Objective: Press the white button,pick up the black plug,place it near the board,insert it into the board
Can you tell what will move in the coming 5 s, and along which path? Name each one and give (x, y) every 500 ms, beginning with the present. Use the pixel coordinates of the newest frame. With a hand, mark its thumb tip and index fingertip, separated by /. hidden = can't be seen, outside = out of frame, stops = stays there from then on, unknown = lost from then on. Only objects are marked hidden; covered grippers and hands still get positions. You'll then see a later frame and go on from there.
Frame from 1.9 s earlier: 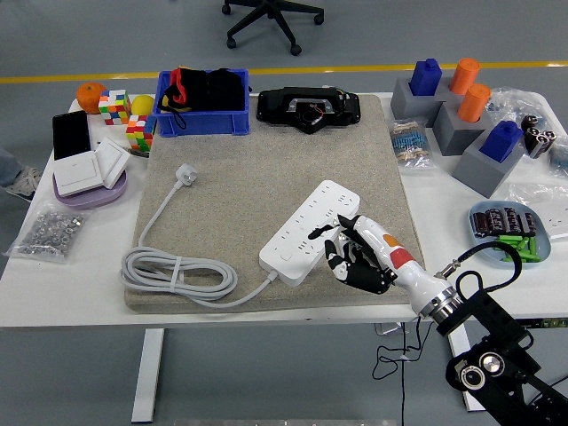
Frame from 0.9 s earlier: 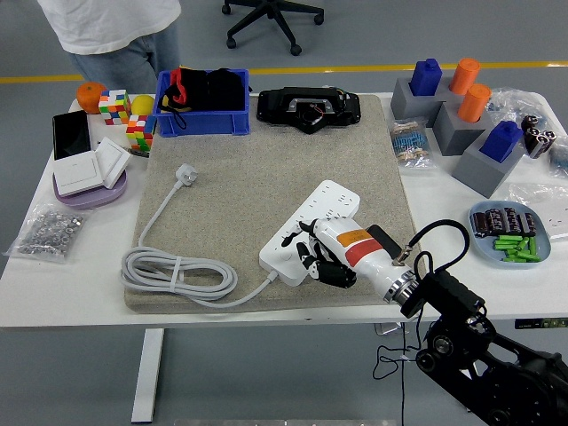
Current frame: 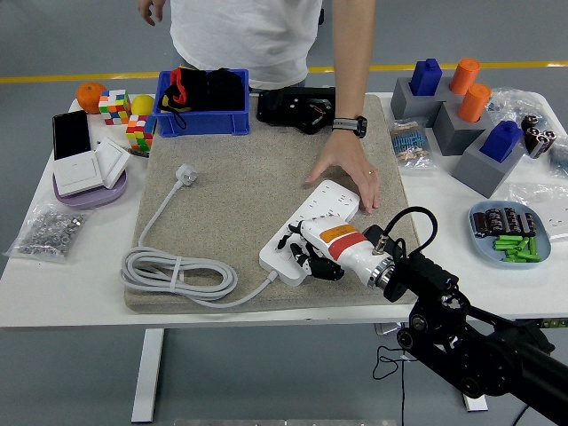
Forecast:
white and black robot hand: (293, 244)/(279, 248) (294, 251)/(280, 256) (299, 251)/(285, 255) (296, 256)/(281, 258) (291, 225)/(275, 226) (296, 209)/(285, 186) (326, 231)/(337, 169) (352, 247)/(372, 191) (362, 257)/(387, 206) (354, 259)/(377, 213) (359, 261)/(377, 217)
human hand on the left: (160, 21)/(154, 25) (173, 22)/(168, 27) (171, 21)/(166, 26) (173, 21)/(167, 25) (171, 21)/(166, 26) (173, 21)/(167, 26) (168, 20)/(162, 25) stops

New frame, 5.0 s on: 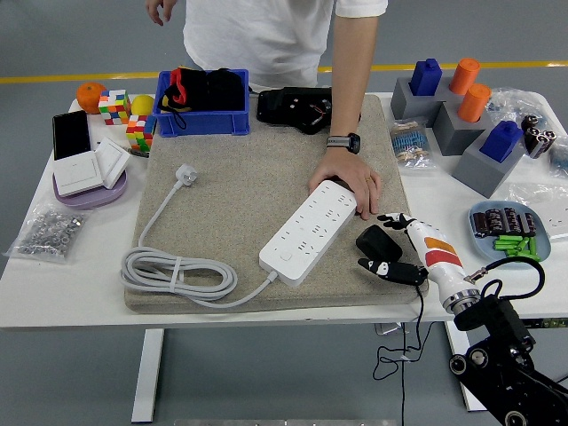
black plug adapter: (379, 247) (379, 247) (377, 250) (376, 251) (377, 248) (376, 245) (371, 233) (351, 221) (340, 209) stops
white and black robot hand: (359, 261)/(377, 217) (362, 265)/(376, 223) (361, 266)/(372, 230) (362, 267)/(370, 232) (364, 263)/(372, 226) (363, 260)/(371, 225) (358, 249)/(368, 213) (338, 237)/(347, 201) (328, 226)/(336, 190) stops

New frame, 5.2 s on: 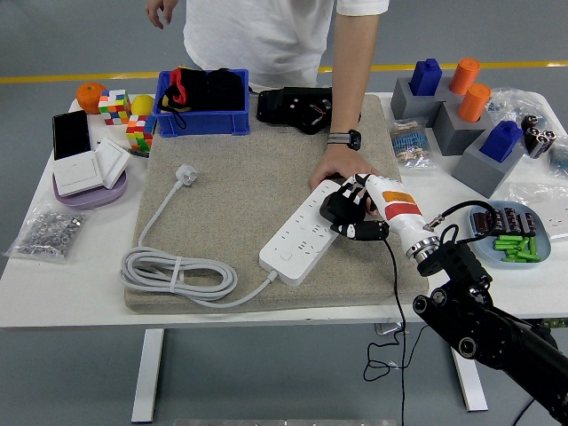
white and black robot hand: (331, 227)/(338, 192) (335, 228)/(340, 193) (332, 229)/(337, 195) (330, 231)/(336, 197) (334, 229)/(339, 194) (333, 232)/(339, 197) (332, 232)/(338, 197) (331, 231)/(335, 195) (330, 230)/(334, 193) (327, 230)/(329, 188) (318, 233)/(326, 184)

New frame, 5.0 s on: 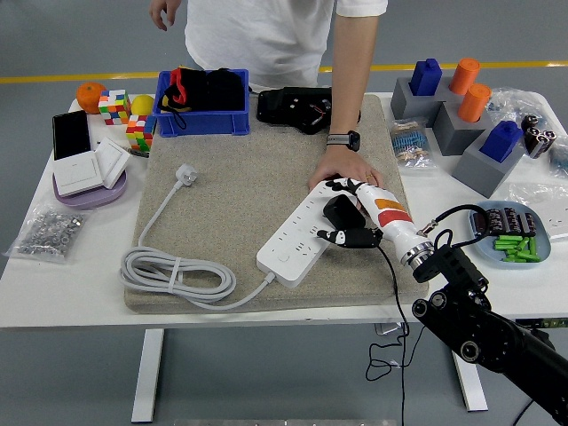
white and black robot hand: (318, 233)/(326, 184) (318, 229)/(334, 172) (328, 247)/(344, 192) (327, 256)/(345, 204) (321, 253)/(337, 201) (314, 246)/(325, 194) (311, 246)/(321, 196) (312, 243)/(322, 193) (319, 245)/(330, 194) (314, 249)/(331, 197) (311, 248)/(326, 196)

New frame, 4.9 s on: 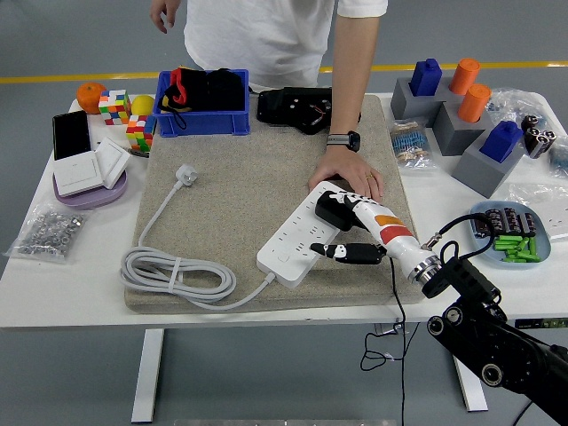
white and black robot hand: (311, 247)/(326, 195) (311, 251)/(326, 201) (311, 232)/(319, 183) (346, 221)/(355, 172) (408, 214)/(427, 176) (444, 212)/(464, 181) (452, 208)/(471, 179) (458, 204)/(478, 177) (464, 206)/(485, 180) (480, 196)/(502, 171) (496, 191)/(519, 166)
human hand with wristwatch on the right: (310, 189)/(360, 209) (311, 190)/(360, 209) (310, 190)/(359, 209) (305, 166)/(349, 185) (284, 69)/(310, 78) outside outside outside outside outside outside

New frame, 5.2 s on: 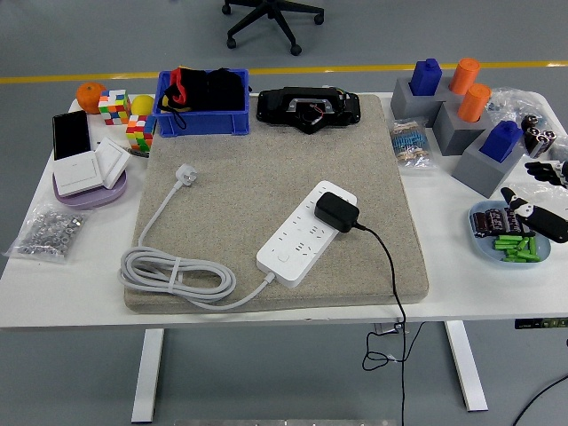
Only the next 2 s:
white and black robot hand: (502, 190)/(525, 165) (514, 185)/(538, 161) stops

